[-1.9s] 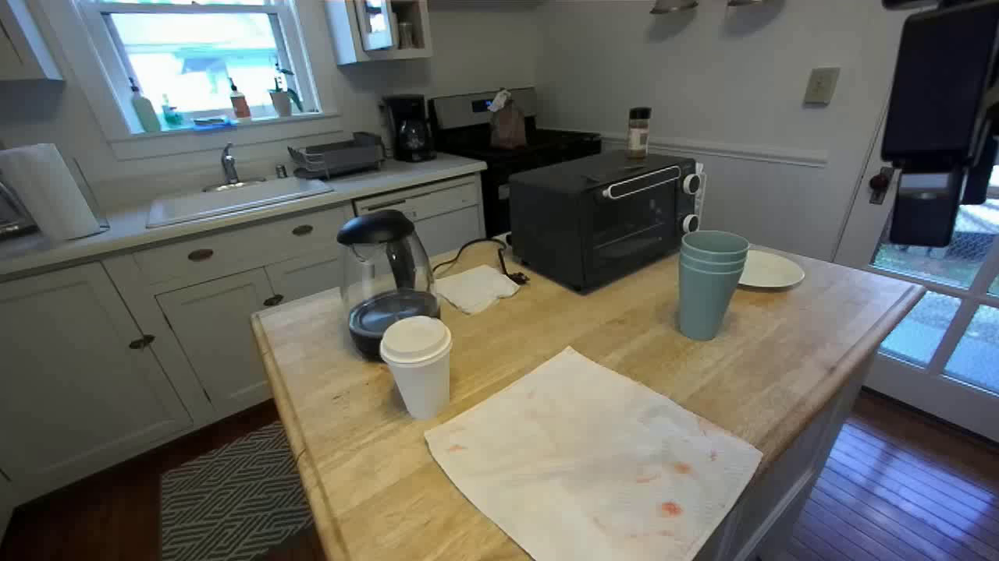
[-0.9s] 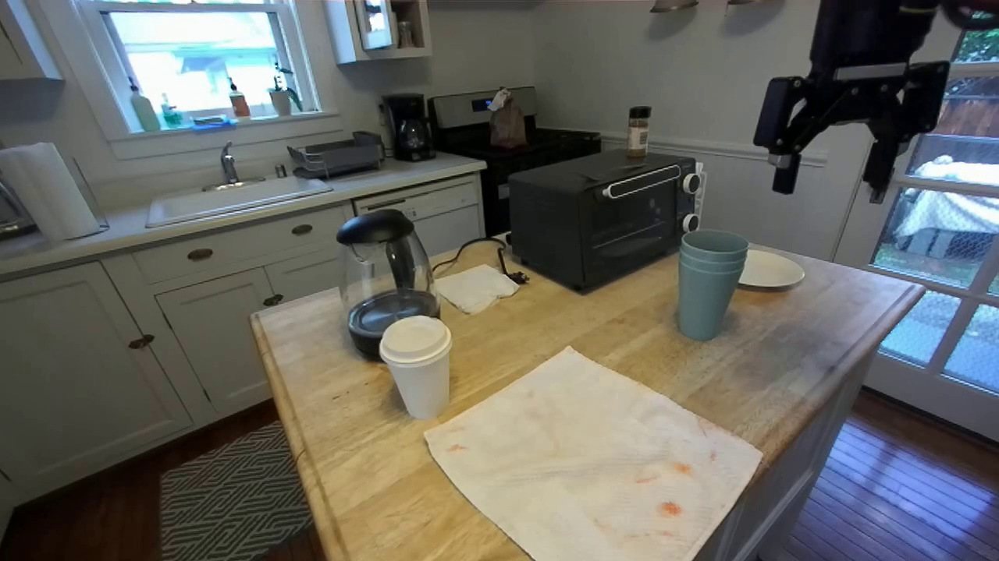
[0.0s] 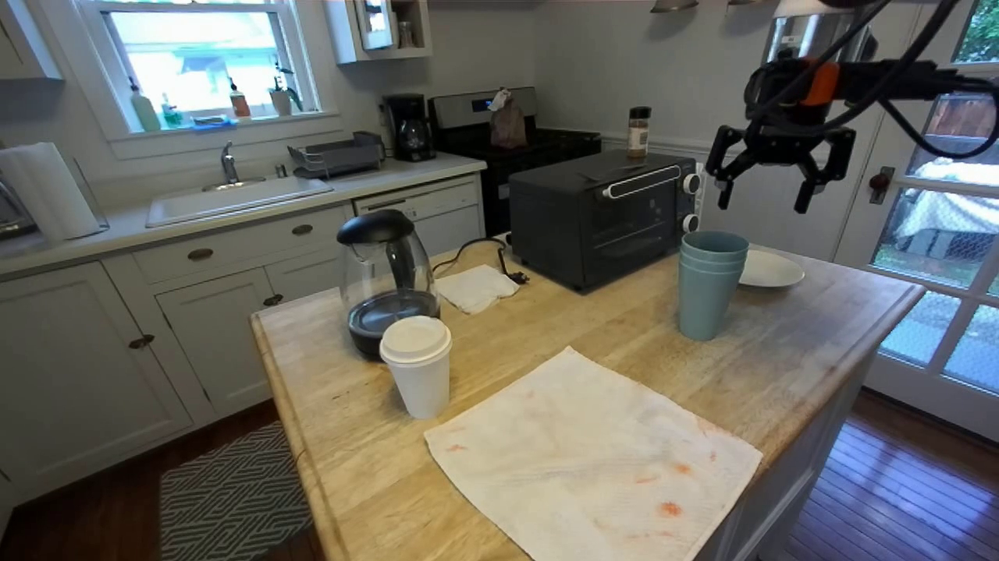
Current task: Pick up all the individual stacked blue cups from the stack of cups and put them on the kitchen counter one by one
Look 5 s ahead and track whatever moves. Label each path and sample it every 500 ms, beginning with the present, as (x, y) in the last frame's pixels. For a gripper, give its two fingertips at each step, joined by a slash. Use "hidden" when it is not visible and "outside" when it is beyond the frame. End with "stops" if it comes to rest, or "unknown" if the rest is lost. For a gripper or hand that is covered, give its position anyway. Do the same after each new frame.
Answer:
blue plastic cup: (710, 279) (710, 279) (710, 279) (710, 279) (710, 279) (707, 277) (700, 270) (694, 261) (691, 227) (686, 194) (674, 181)
blue plastic cup: (709, 285) (709, 285) (709, 285) (709, 285) (709, 285) (705, 283) (700, 279) (694, 280) stops
blue plastic cup: (707, 293) (707, 293) (707, 293) (707, 293) (707, 293) (704, 291) (700, 287) (693, 288) stops
gripper: (797, 211)/(726, 208) (783, 225)/(716, 224) (772, 238)/(723, 237) (760, 244)/(734, 243) (765, 244)/(724, 244) (743, 248)/(738, 248) (734, 239)/(731, 239) (729, 230)/(726, 230) (728, 200)/(726, 200) (727, 162)/(724, 161) (718, 143)/(715, 143)

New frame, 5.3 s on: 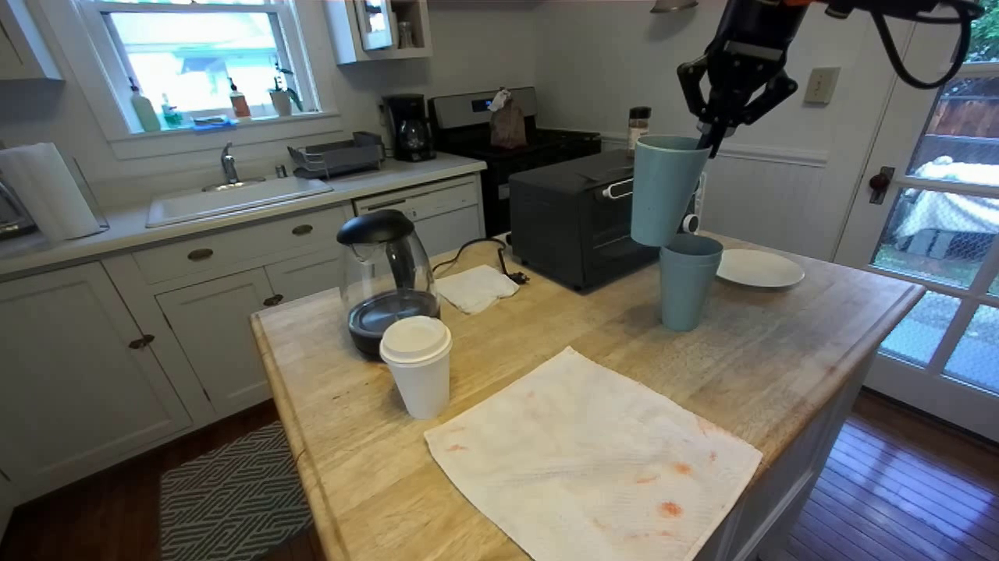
blue plastic cup: (665, 189) (661, 267) (665, 305) (664, 313) stops
gripper: (708, 157)/(705, 157) (701, 231)/(698, 231) (703, 275)/(700, 275) (700, 288)/(697, 287) (705, 294)/(701, 293) (720, 278)/(682, 271) (754, 219)/(687, 207) (775, 225)/(708, 220) (761, 243)/(697, 240) (748, 249)/(696, 246) (729, 251)/(709, 250)

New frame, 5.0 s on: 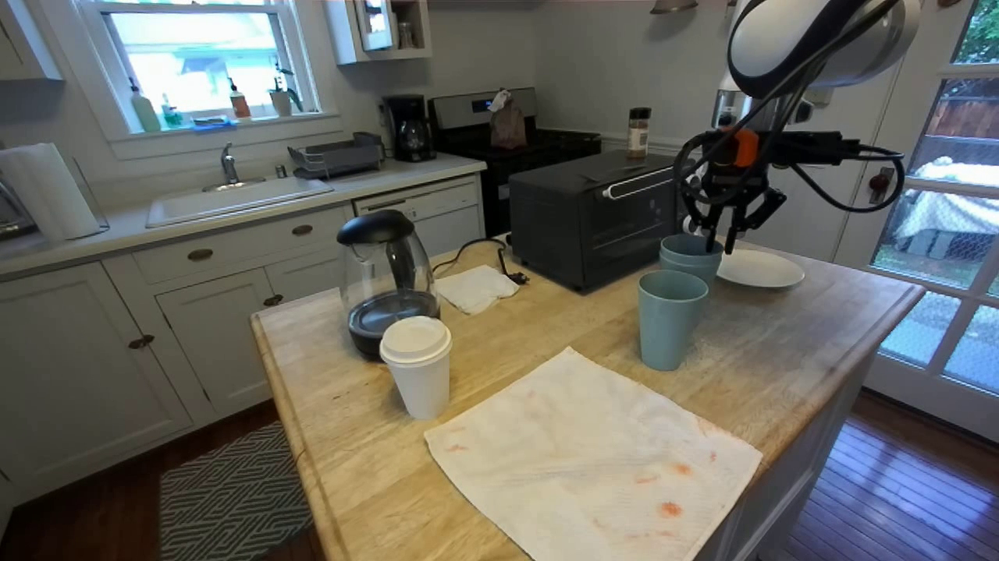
blue plastic cup: (687, 279) (683, 276) (680, 272) (678, 264) (677, 258) (682, 263) (682, 259) (681, 253) (681, 225) (692, 190) (738, 188)
blue plastic cup: (685, 287) (682, 284) (679, 281) (676, 273) (675, 268) (681, 273) stops
gripper: (729, 251)/(709, 250) (719, 247)/(716, 247) (713, 243)/(711, 243) (708, 227)/(705, 226) (713, 232)/(710, 232) (719, 236)/(716, 235) (718, 232)/(716, 232) (717, 228)/(715, 227) (717, 205)/(714, 205) (726, 158)/(724, 158) (789, 145)/(786, 145)

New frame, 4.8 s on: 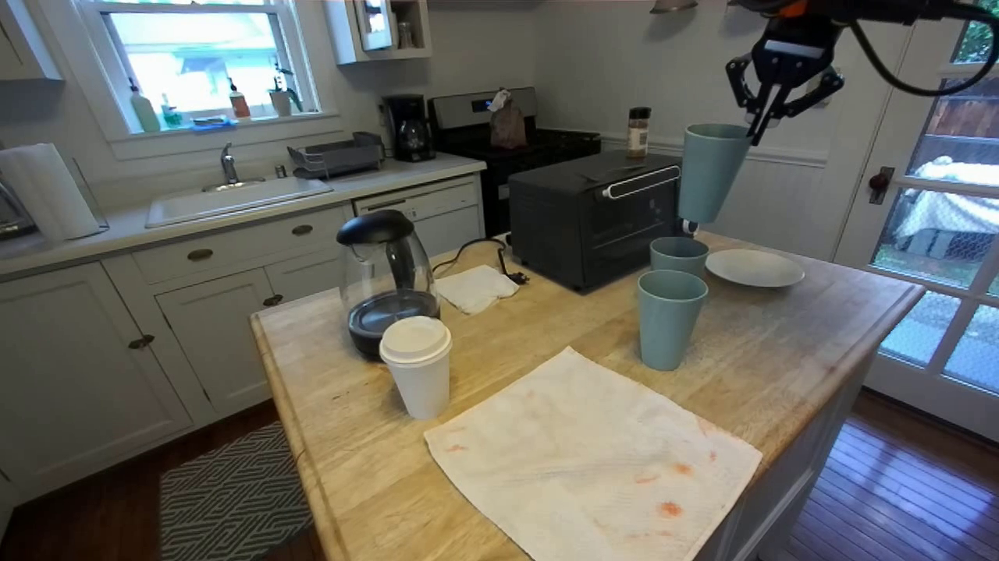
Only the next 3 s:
blue plastic cup: (710, 173) (780, 211) (791, 271) (779, 297) (768, 306) stops
gripper: (755, 143)/(752, 143) (829, 173)/(825, 172) (841, 242)/(838, 242) (823, 272)/(819, 272) (810, 284)/(805, 282) (827, 265)/(784, 253) (860, 199)/(782, 188)

